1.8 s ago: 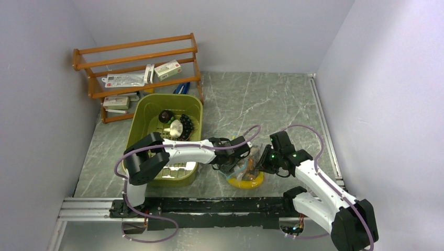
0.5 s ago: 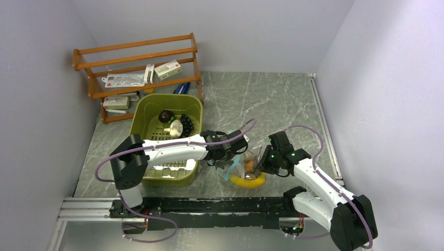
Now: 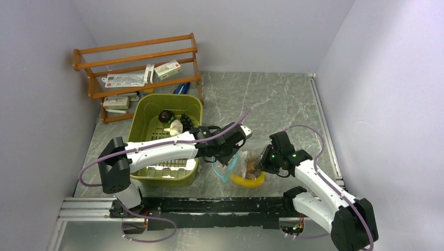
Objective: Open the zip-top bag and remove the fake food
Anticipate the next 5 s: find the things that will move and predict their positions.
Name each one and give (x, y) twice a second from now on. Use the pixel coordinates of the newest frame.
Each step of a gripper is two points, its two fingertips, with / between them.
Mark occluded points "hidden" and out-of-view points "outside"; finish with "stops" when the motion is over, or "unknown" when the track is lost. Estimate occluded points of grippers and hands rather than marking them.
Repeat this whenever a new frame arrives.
clear zip-top bag with blue seal: (242, 168) (243, 168) (246, 167) (249, 166) (249, 165) (246, 165) (248, 160) (249, 160) (248, 161) (245, 159) (243, 157)
grey toy fish: (244, 164) (246, 162) (248, 160) (248, 159) (247, 158) (244, 156) (239, 155) (235, 155) (232, 154) (224, 142) (197, 129)
robot's left gripper: (229, 159)/(229, 159) (240, 162)/(240, 162) (230, 177)/(235, 180) (230, 173)/(238, 177) (235, 171)/(235, 171) (231, 169)/(231, 169) (230, 166)/(230, 166) (225, 168)/(225, 168) (223, 168)/(223, 168) (207, 161)/(207, 161) (179, 128)/(179, 128)
robot's right gripper: (257, 167)/(261, 168) (258, 160)/(262, 162) (258, 157)/(262, 159) (258, 159)/(262, 161) (258, 162)/(262, 164) (248, 158)/(253, 160) (249, 160)/(255, 162) (252, 161)/(258, 164) stops

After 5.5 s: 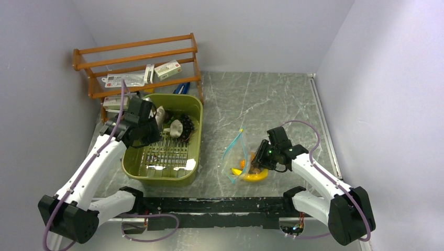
clear zip-top bag with blue seal: (243, 157) (243, 157) (243, 157) (244, 157) (245, 157) (248, 158) (250, 159) (251, 159) (252, 158) stops
grey toy fish: (159, 121) (153, 150) (152, 150) stops
orange toy chicken wing: (246, 162) (248, 162) (248, 162) (249, 162) (250, 162) (252, 162) (253, 161) (255, 160) (256, 160) (259, 160) (260, 159)
robot's left gripper: (161, 139)/(161, 139) (158, 145)/(164, 142) (148, 129)/(164, 123) (204, 144)/(213, 146) (224, 160)/(230, 161) (233, 161)/(238, 162) (235, 164)/(242, 165) (237, 164)/(246, 168) (243, 164)/(250, 167) (251, 162)/(257, 167) (244, 158)/(253, 162)
robot's right gripper: (253, 162)/(259, 165) (253, 162)/(259, 165) (253, 163)/(259, 165) (253, 162)/(259, 165) (253, 162)/(259, 165) (254, 159)/(260, 162) (262, 163)/(266, 165) (260, 166)/(263, 168) (260, 165)/(263, 168) (261, 165)/(265, 168) (266, 164)/(271, 167)

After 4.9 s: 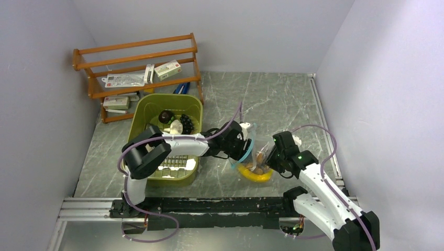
clear zip-top bag with blue seal: (254, 157) (255, 161) (253, 161) (252, 161) (251, 162) (250, 161) (249, 161) (247, 160) stops
orange toy chicken wing: (260, 159) (261, 159) (252, 161) (238, 163) (233, 164) (232, 162) (229, 161) (219, 153) (201, 138) (179, 148) (180, 154)
robot's left gripper: (244, 158)/(252, 162) (250, 164)/(256, 168) (249, 166)/(249, 166) (237, 166)/(237, 166) (229, 168)/(229, 168) (230, 163)/(230, 163) (224, 168)/(224, 168) (216, 161)/(216, 161) (184, 133)/(184, 133) (177, 156)/(177, 156) (177, 160)/(178, 160)

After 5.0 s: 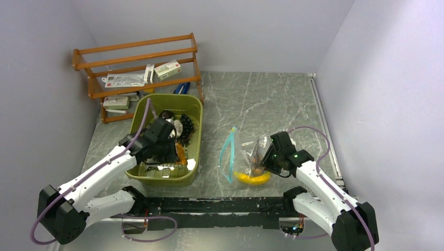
clear zip-top bag with blue seal: (244, 159) (244, 159) (245, 159) (247, 159) (251, 160) (254, 161) (255, 164) (255, 164) stops
orange toy chicken wing: (180, 154) (175, 169) stops
robot's left gripper: (177, 160)/(178, 160) (171, 153)/(184, 150) (208, 143)/(215, 144) (220, 160)/(224, 161) (228, 164)/(235, 166) (239, 166)/(248, 168) (247, 171)/(254, 172) (247, 173)/(253, 174) (244, 171)/(251, 171) (243, 169)/(248, 169) (251, 173)/(259, 175)
robot's right gripper: (260, 164)/(265, 168) (260, 165)/(265, 168) (260, 164)/(265, 168) (260, 164)/(265, 167) (265, 157)/(270, 161) (263, 165)/(268, 168) (261, 168)/(265, 171) (271, 161)/(276, 165) (268, 170)/(271, 173) (265, 170)/(268, 172) (264, 169)/(267, 172)

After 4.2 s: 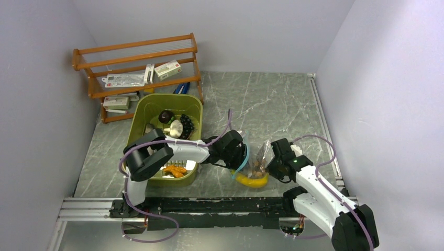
clear zip-top bag with blue seal: (253, 164) (252, 165) (251, 165) (250, 165) (247, 166) (245, 166) (243, 166) (244, 164) (243, 163) stops
yellow toy banana: (251, 182) (248, 182) (246, 182) (243, 182) (242, 182) (240, 183) (238, 183) stops
brown twig bunch of small toy fruit: (258, 170) (255, 169) (251, 168) (248, 167) (246, 166) (243, 166) (240, 164) (240, 163) (240, 162) (235, 159) (231, 156)
robot's left gripper: (243, 170)/(250, 170) (247, 170)/(253, 170) (251, 173)/(259, 174) (252, 172)/(255, 172) (250, 172)/(250, 172) (243, 170)/(243, 170) (234, 168)/(234, 168) (236, 166)/(244, 168) (237, 169)/(244, 171) (239, 167)/(239, 167) (230, 159)/(230, 159)
robot's right gripper: (267, 170)/(270, 173) (265, 170)/(268, 172) (263, 169)/(266, 172) (259, 171)/(262, 173) (263, 168)/(267, 171) (261, 170)/(265, 173) (259, 170)/(262, 172) stops

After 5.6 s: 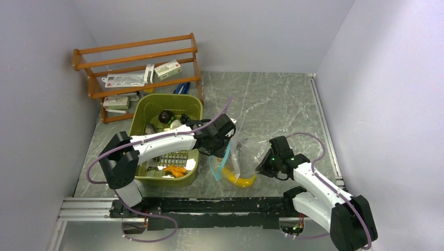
clear zip-top bag with blue seal: (239, 162) (236, 163) (242, 158) (250, 152) (248, 157) (250, 157) (249, 158) (248, 159) stops
yellow toy banana: (238, 180) (239, 181) (242, 179) (252, 173) (247, 179) (249, 179) (249, 181) (248, 182) stops
brown twig bunch of small toy fruit: (228, 155) (226, 153) (225, 153) (227, 154) (224, 154) (222, 153) (222, 150) (215, 143) (199, 125) (184, 140) (186, 159)
robot's left gripper: (222, 156)/(222, 156) (219, 155)/(219, 155) (221, 156)/(221, 156) (219, 155)/(219, 155) (217, 156)/(217, 156) (215, 154)/(215, 154) (213, 151)/(213, 151) (210, 148)/(210, 148) (194, 128)/(194, 128) (175, 147)/(175, 147) (177, 162)/(179, 162)
robot's right gripper: (257, 169)/(260, 171) (259, 161)/(263, 164) (249, 153)/(256, 157) (265, 149)/(265, 149) (262, 154)/(262, 154) (266, 155)/(266, 155) (266, 158)/(266, 158) (266, 158)/(266, 158) (266, 159)/(266, 159) stops

